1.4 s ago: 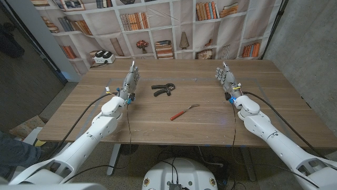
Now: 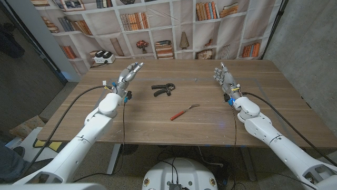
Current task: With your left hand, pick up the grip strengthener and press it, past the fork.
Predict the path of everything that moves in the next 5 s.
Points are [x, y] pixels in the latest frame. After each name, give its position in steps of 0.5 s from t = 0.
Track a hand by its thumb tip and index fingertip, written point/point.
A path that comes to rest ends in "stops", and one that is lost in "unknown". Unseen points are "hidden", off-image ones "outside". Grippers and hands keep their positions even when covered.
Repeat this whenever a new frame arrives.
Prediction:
left hand: [143, 63]/[137, 63] [146, 65]/[139, 61] [150, 67]/[142, 60] [152, 70]/[144, 60] [153, 73]/[147, 62] [154, 77]/[149, 65] [155, 80]/[151, 68] [155, 83]/[154, 72] [155, 87]/[155, 73] [156, 89]/[156, 76] [157, 91]/[157, 79]

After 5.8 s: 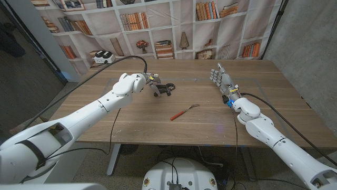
black grip strengthener: [164, 89] [164, 89] [165, 89] [165, 90] [166, 90] [167, 91] [166, 89] [165, 82] [164, 74] [164, 67] [163, 60]
left hand: [160, 96]/[161, 83] [160, 97]/[161, 84] [162, 97]/[162, 85] [163, 97]/[163, 86] [164, 97]/[164, 86] [165, 97]/[165, 86] [164, 95]/[165, 85] [162, 88]/[163, 78] [161, 80]/[162, 70] [162, 74]/[161, 63] [163, 68]/[159, 56]
right hand: [218, 63]/[212, 70] [219, 64]/[212, 71] [218, 64]/[212, 71] [218, 64]/[212, 70] [218, 63]/[211, 70] [218, 63]/[211, 70] [219, 61]/[213, 68] [220, 60]/[213, 66] [221, 59]/[214, 65] stops

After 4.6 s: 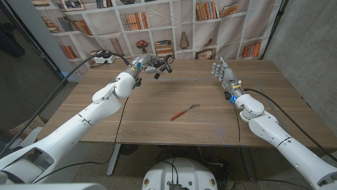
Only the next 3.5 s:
black grip strengthener: [164, 65] [163, 59] [163, 56] [164, 56] stops
left hand: [163, 73]/[161, 61] [163, 67]/[159, 55] [162, 65]/[158, 52] [163, 65]/[159, 51] [165, 65]/[160, 51] stops

